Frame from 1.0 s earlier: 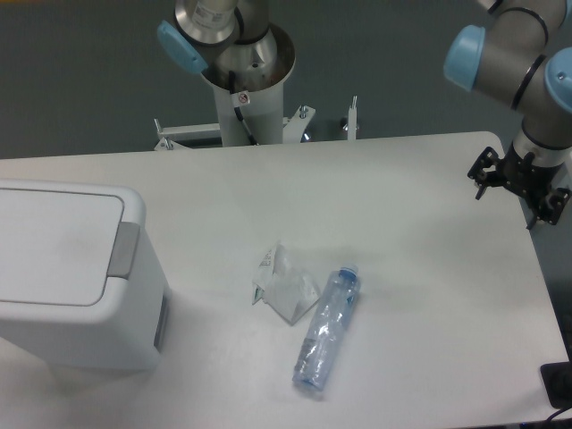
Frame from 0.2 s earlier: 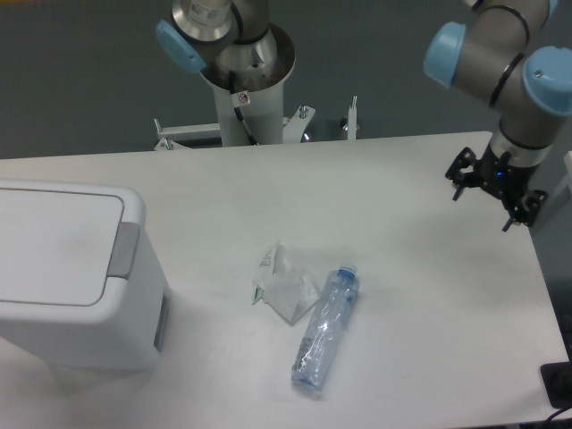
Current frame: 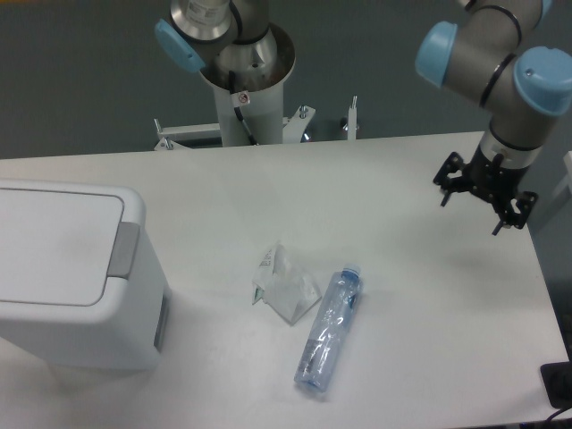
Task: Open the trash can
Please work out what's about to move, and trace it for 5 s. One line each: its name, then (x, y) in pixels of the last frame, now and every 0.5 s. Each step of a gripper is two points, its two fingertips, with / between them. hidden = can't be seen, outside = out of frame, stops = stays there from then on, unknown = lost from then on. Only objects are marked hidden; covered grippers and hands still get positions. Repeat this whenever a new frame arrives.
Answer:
white trash can lid: (54, 247) (54, 247) (54, 247) (54, 247) (54, 247) (51, 244) (39, 234) hidden hidden hidden hidden
gripper: (493, 230)/(446, 204) (449, 244)/(397, 228) (399, 283)/(344, 267) (331, 305)/(272, 292) (245, 291)/(181, 271) (197, 271)/(133, 247) (194, 278)/(131, 255) (193, 278)/(131, 255) (232, 274)/(164, 254) (367, 286)/(303, 277) (494, 277)/(431, 268)

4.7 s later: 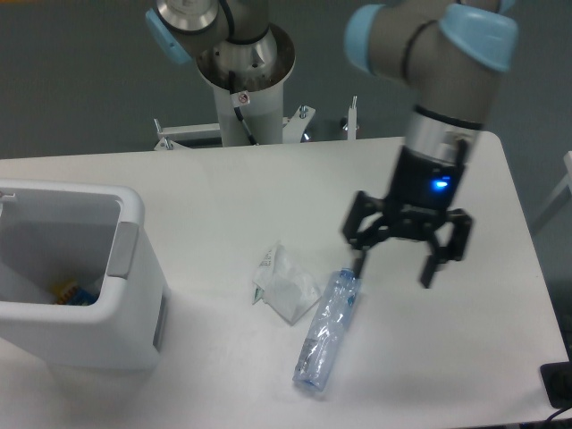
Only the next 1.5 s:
gripper: (432, 283)/(369, 274) (518, 267)/(455, 257) (507, 253)/(452, 233) (505, 251)/(452, 228)

